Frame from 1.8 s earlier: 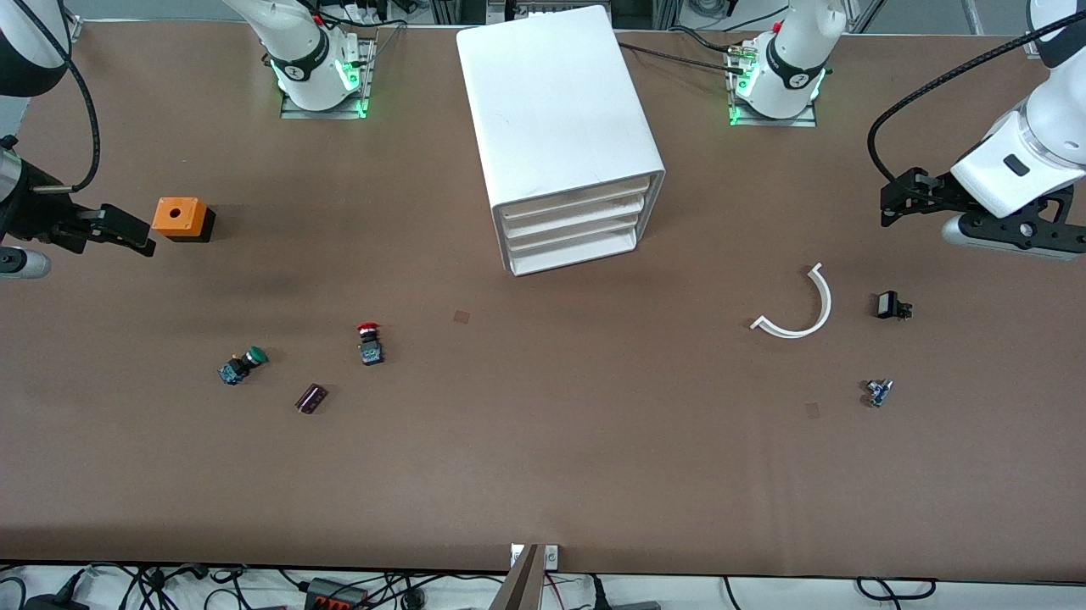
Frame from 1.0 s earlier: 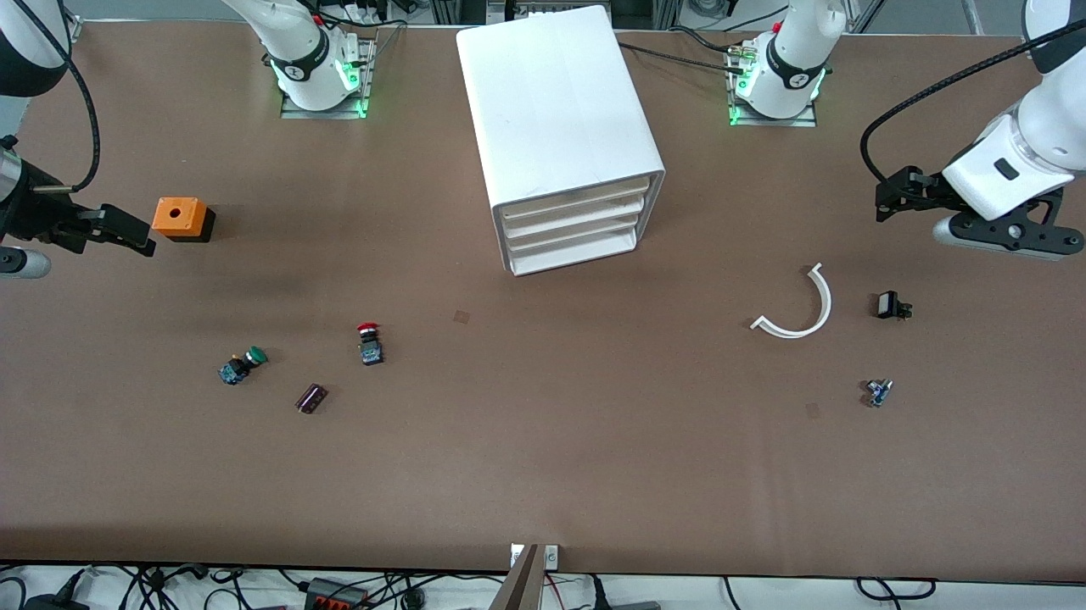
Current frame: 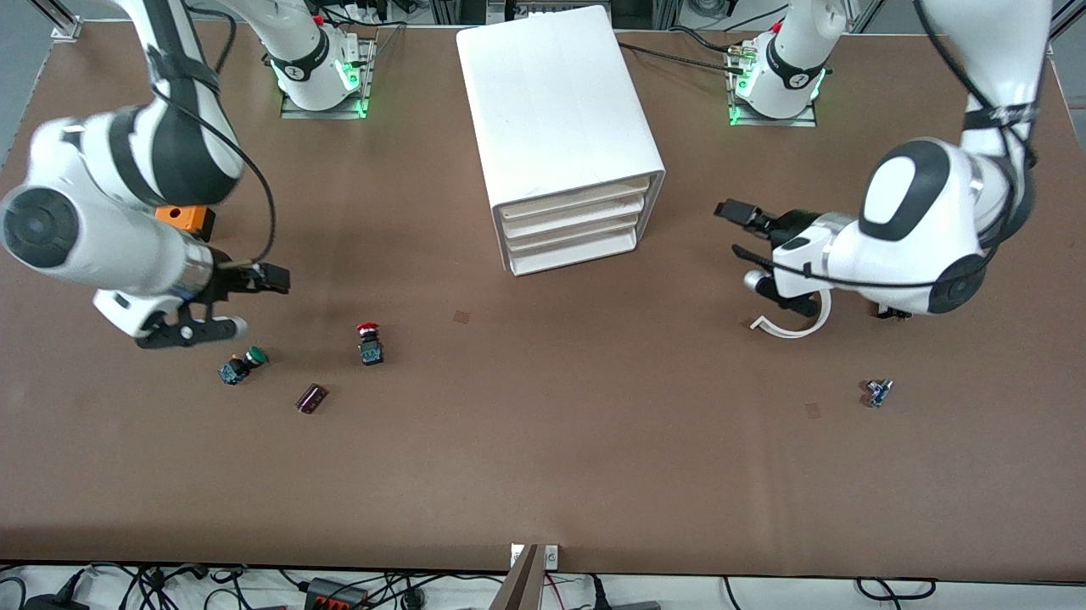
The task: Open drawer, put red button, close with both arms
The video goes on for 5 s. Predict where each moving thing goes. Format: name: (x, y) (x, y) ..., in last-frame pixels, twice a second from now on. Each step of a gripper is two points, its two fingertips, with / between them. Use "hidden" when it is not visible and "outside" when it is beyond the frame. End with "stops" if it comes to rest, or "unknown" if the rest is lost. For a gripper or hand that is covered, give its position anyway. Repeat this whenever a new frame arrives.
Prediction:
white drawer: (574, 197) (574, 197) (574, 197) (574, 197) (575, 200) (578, 219) (580, 234) stops
robot's left gripper: (715, 210)/(752, 231) (645, 222)/(664, 248) (619, 216)/(624, 240) (604, 207)/(605, 220) (605, 209)/(605, 213) (612, 246)/(613, 251) (624, 264)/(626, 281) (700, 263)/(711, 285) (771, 258)/(813, 271) (810, 288)/(863, 299) (809, 307)/(863, 317)
robot's right gripper: (227, 295)/(282, 288) (281, 339)/(330, 331) (325, 350)/(371, 339) (339, 354)/(382, 342) (344, 358)/(385, 347) (359, 355)/(382, 348) (360, 365)/(378, 359) (369, 368)/(391, 360) (477, 329)/(499, 318) (549, 288)/(570, 279) (567, 262)/(588, 255)

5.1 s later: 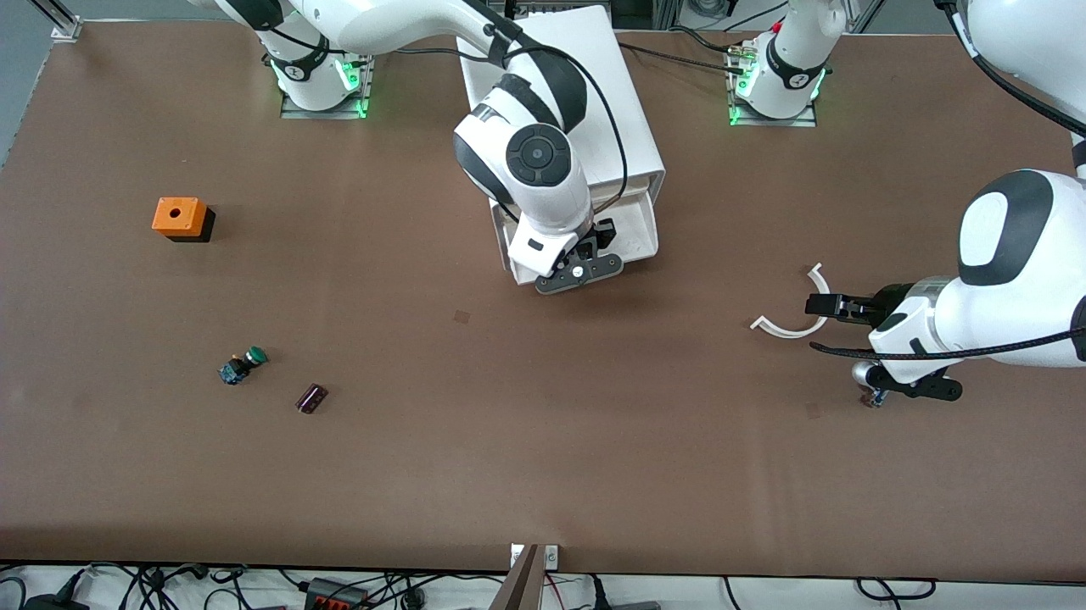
white drawer: (580, 234) (580, 234) (580, 234) (580, 234) (580, 234) (580, 234) (580, 234) (579, 226) (576, 211) (574, 197) (574, 197)
robot's left gripper: (808, 307)/(862, 317) (808, 307)/(862, 316) (808, 307)/(861, 316) (801, 309)/(855, 314) (718, 322)/(770, 318) (631, 318)/(679, 311) (589, 284)/(635, 278) (579, 278)/(624, 270) (567, 241)/(612, 233) (564, 236)/(609, 227) (576, 244)/(623, 233)
robot's right gripper: (566, 261)/(587, 254) (568, 255)/(588, 249) (564, 251)/(595, 243) (531, 276)/(584, 269) (418, 307)/(476, 310) (283, 325)/(344, 325) (189, 321)/(252, 324) (77, 288)/(144, 292) (72, 262)/(138, 264) (90, 242)/(153, 244) (85, 243)/(148, 245)

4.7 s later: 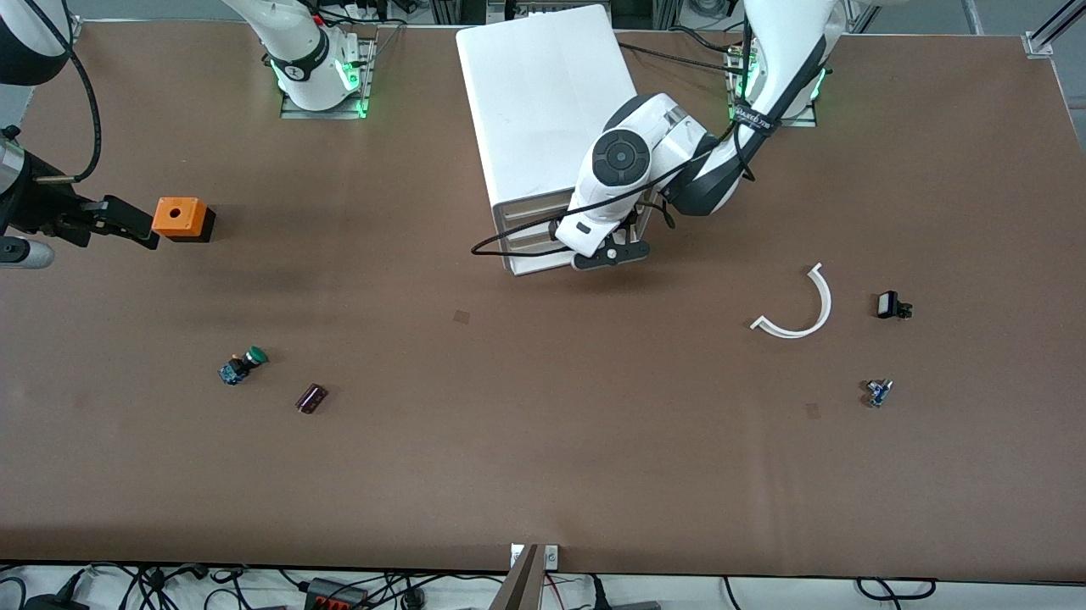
robot's left gripper: (565, 236)/(610, 227) (606, 260)/(655, 250) (734, 293)/(790, 288) (844, 268)/(914, 276) (890, 222)/(961, 233) (892, 230)/(962, 240) (888, 217)/(959, 228) stops

